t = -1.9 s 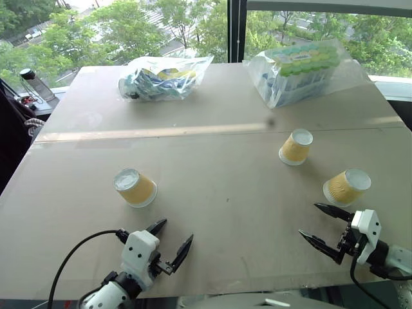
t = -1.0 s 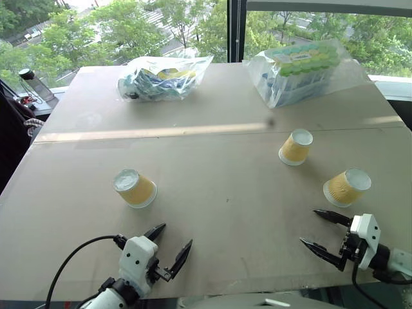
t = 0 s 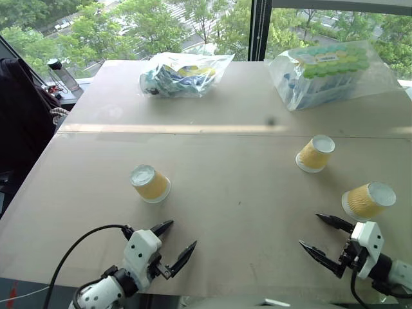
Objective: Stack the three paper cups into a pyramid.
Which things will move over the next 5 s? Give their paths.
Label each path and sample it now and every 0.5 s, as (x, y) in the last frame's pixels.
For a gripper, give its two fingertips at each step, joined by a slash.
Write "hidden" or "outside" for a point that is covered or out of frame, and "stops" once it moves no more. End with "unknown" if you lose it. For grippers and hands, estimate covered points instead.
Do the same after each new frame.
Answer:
yellow paper cup: (368, 201) (362, 197) (361, 194) (359, 194) (347, 188) (291, 171) (235, 154) (225, 151) stops
yellow paper cup: (315, 154) (310, 152) (306, 151) (305, 150) (304, 150) (300, 149) (297, 148) (296, 147) (293, 147) stops
yellow paper cup: (150, 183) (145, 186) (143, 187) (141, 188) (140, 189) (137, 190) (134, 190) (133, 190) (128, 193) stops
left gripper: (173, 220)/(197, 240) (209, 192)/(220, 228) (219, 183)/(227, 222) (221, 178)/(229, 219) (218, 177)/(227, 217) (193, 172)/(212, 200) (168, 167)/(197, 183) (188, 162)/(213, 182) (214, 154)/(235, 182) (214, 153)/(233, 181) (214, 151)/(233, 178)
right gripper: (315, 214)/(299, 241) (366, 207)/(335, 223) (386, 196)/(353, 204) (381, 180)/(349, 186) (364, 176)/(336, 180) (301, 156)/(277, 167) (238, 136)/(218, 153) (270, 123)/(246, 141) (326, 118)/(295, 129) (313, 118)/(283, 127) (305, 129)/(279, 137)

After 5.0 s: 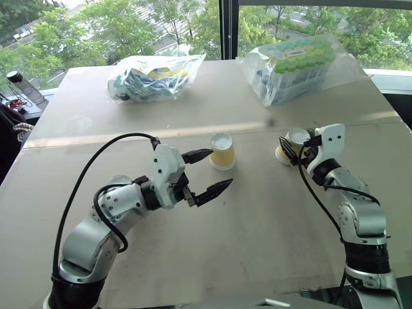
yellow paper cup: (222, 152) (222, 152) (222, 152) (221, 152) (221, 152) (226, 151) (232, 151) (232, 151) (232, 151) (232, 150) (227, 151)
yellow paper cup: (292, 146) (286, 147) (260, 149) (249, 150) (250, 150) (255, 151) (260, 151) (261, 151) (261, 151) (261, 151) (257, 151)
yellow paper cup: (127, 194) (127, 194) (127, 194) (127, 194) (129, 193) (135, 189) (140, 186) (136, 185) (148, 164) (169, 129) (225, 101)
left gripper: (214, 151)/(233, 178) (210, 152)/(230, 179) (192, 162)/(217, 181) (185, 165)/(212, 182) (178, 165)/(208, 181) (122, 185)/(163, 185) (110, 185)/(150, 181) (109, 178)/(147, 174) (124, 153)/(158, 152) (148, 112)/(177, 115) (221, 73)/(238, 91)
right gripper: (305, 129)/(279, 137) (296, 131)/(278, 137) (268, 132)/(249, 141) (258, 133)/(235, 148) (268, 146)/(246, 166) (271, 163)/(260, 194) (269, 160)/(261, 197) (267, 158)/(260, 196) (276, 156)/(267, 192) (292, 153)/(279, 186) (323, 151)/(302, 179)

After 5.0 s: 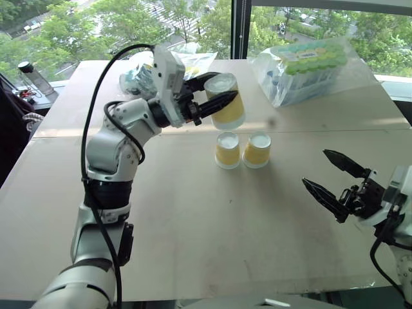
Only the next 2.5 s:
yellow paper cup: (225, 101) (237, 115) (244, 123) stops
left gripper: (221, 73)/(238, 91) (238, 90)/(251, 109) (247, 100)/(257, 119) (245, 96)/(257, 120) (220, 134)/(232, 160) (195, 178)/(211, 200)
right gripper: (323, 151)/(302, 179) (326, 150)/(301, 178) (327, 149)/(300, 177) (326, 149)/(299, 177) (323, 162)/(300, 188) (319, 174)/(300, 198)

